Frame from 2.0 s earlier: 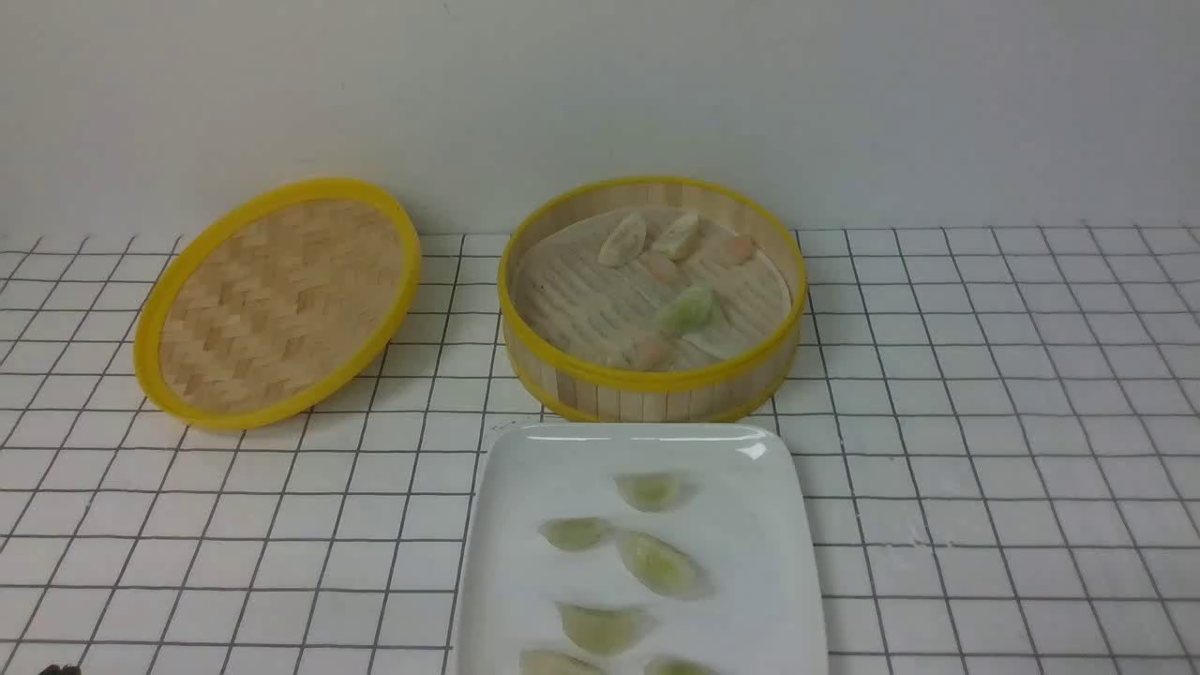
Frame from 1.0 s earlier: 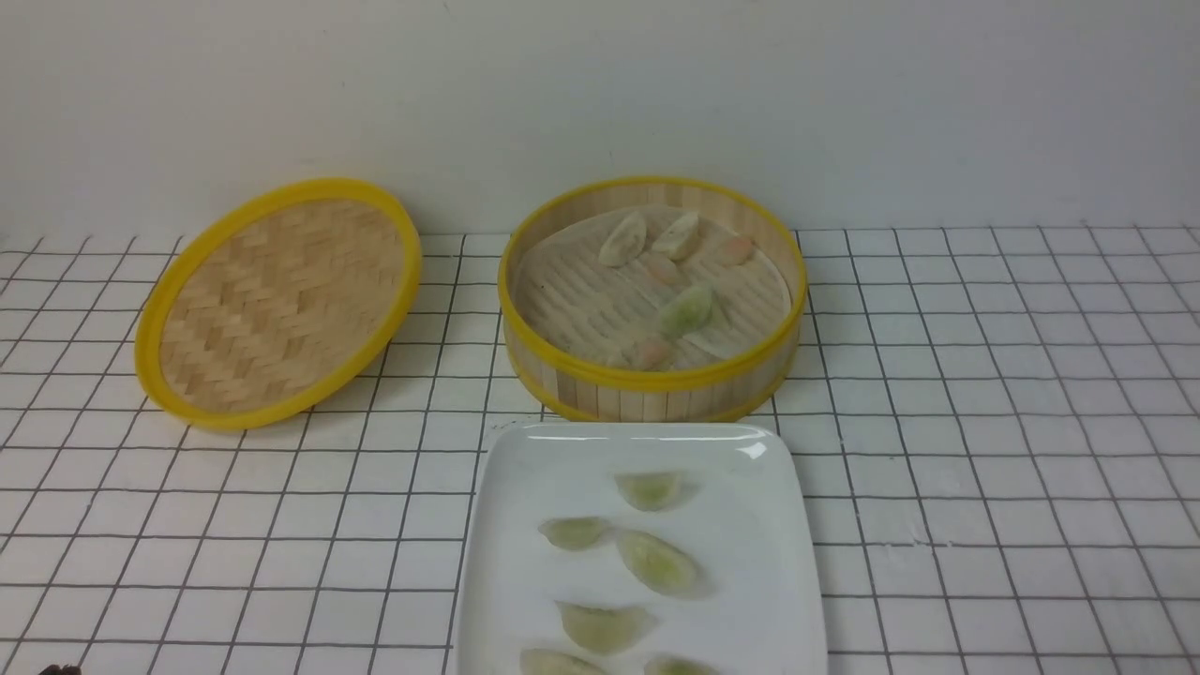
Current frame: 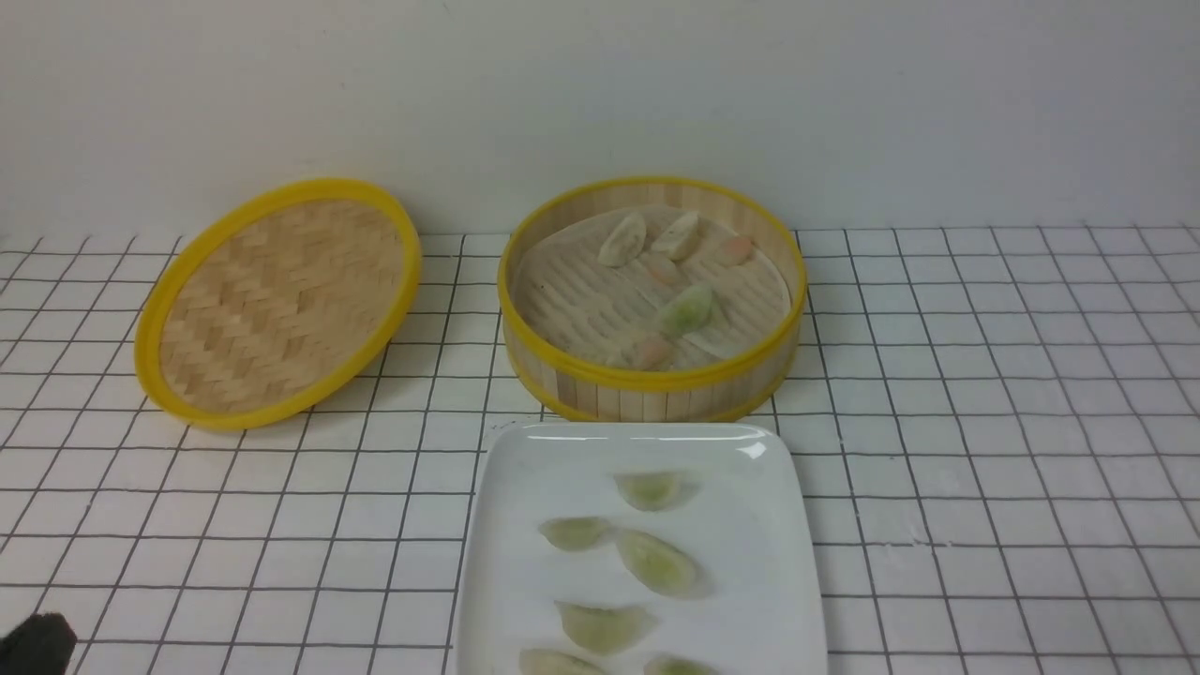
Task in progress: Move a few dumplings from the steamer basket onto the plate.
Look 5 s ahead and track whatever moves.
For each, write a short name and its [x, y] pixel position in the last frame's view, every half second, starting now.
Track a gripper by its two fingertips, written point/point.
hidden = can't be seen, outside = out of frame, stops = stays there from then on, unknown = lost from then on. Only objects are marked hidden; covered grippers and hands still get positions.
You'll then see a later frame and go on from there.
large green dumpling: [686, 311] [686, 311] [686, 311] [686, 311] [686, 311] [686, 311] [688, 305] [690, 304] [691, 299] [690, 285] [681, 240]
robot's left gripper: [64, 639]/[64, 639] outside [179, 258]/[179, 258] [460, 476]/[460, 476] [486, 322]/[486, 322] [477, 358]/[477, 358] stops
robot's right gripper: outside outside outside [989, 304]/[989, 304] [790, 235]/[797, 233] [701, 307]/[738, 290] [712, 282]/[713, 282] [693, 232]/[698, 231] [644, 321]/[704, 295] [669, 285]/[686, 276] [669, 231]/[679, 227]

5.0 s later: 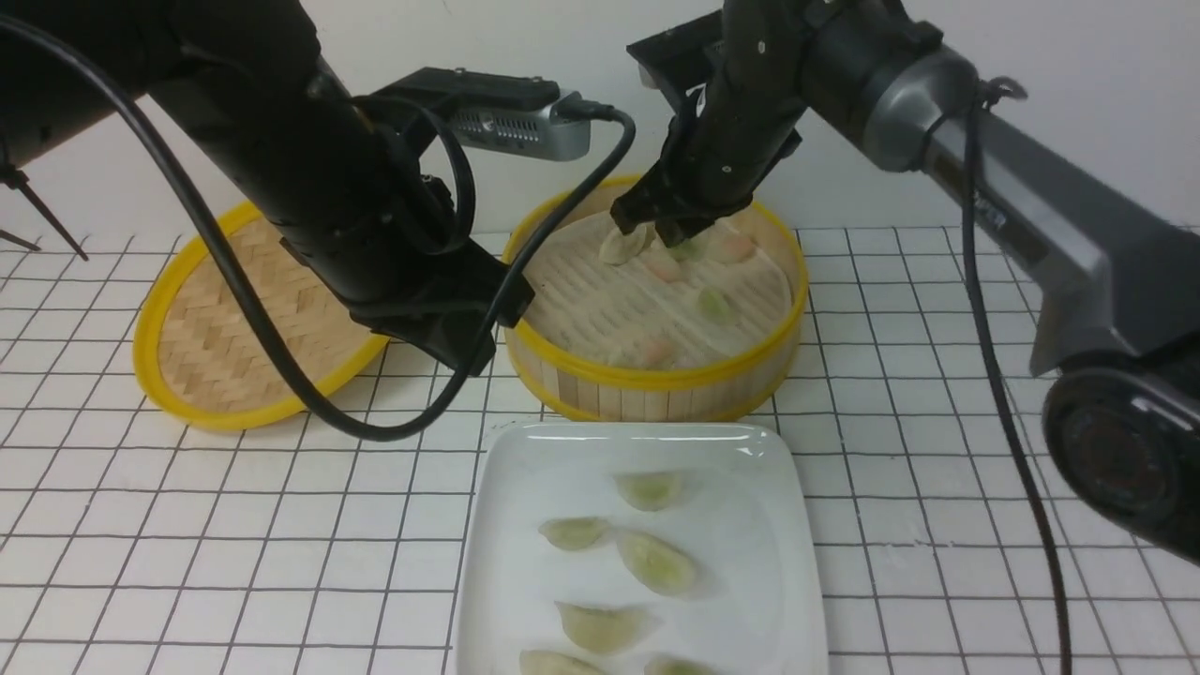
large green dumpling: [681, 240] [729, 478] [712, 642] stops
pink dumpling: [649, 351] [649, 351] [649, 351] [649, 351] [649, 351] hidden hidden [514, 478] [579, 469] stops
robot's left gripper: [477, 359]/[477, 359] [478, 359]/[478, 359] [567, 269]/[567, 269] [660, 326]/[682, 338] [638, 334]/[675, 364] [646, 297]/[663, 308] [624, 334]/[647, 344] [540, 429]/[606, 472] [536, 256]/[536, 256] [334, 308]/[334, 308] [203, 422]/[203, 422]
robot's right gripper: [669, 231]/[679, 227] [724, 383]/[735, 379] [714, 578]/[764, 561] [876, 390]/[913, 375] [1050, 284]/[1082, 277] [1039, 288]/[1070, 281] [1030, 289]/[1061, 282] [1027, 290]/[1057, 283] outside outside outside

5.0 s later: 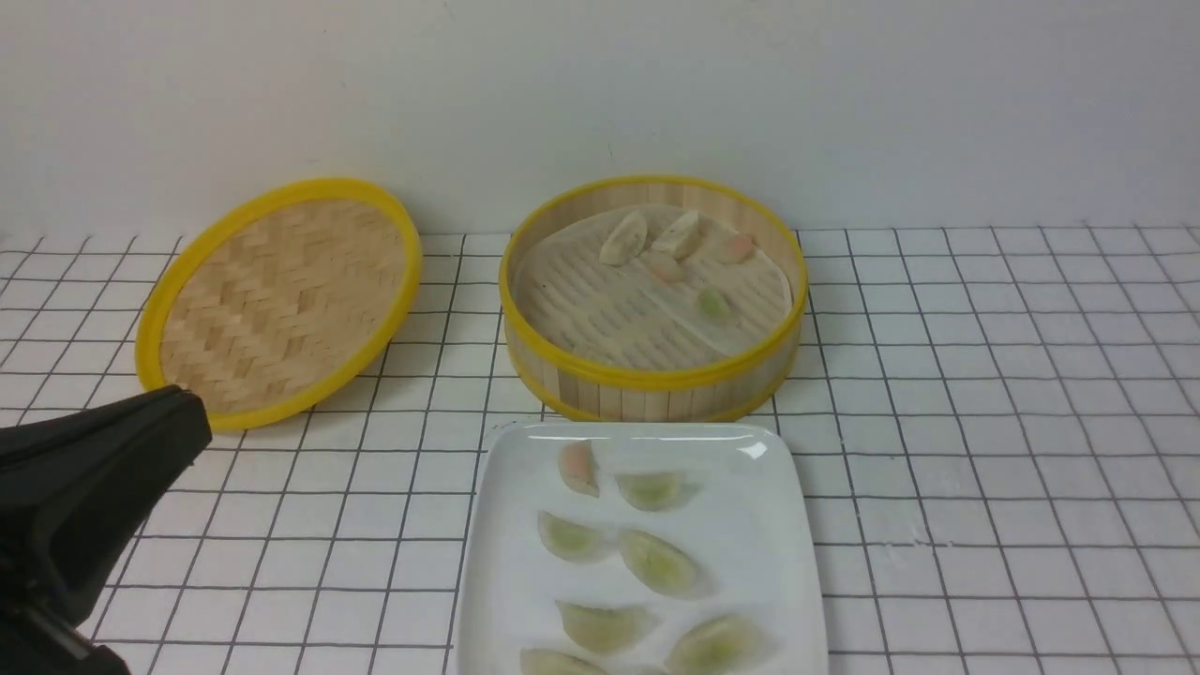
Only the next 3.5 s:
robot's left gripper: [203, 422]/[203, 422] [159, 458]/[159, 458] outside stops

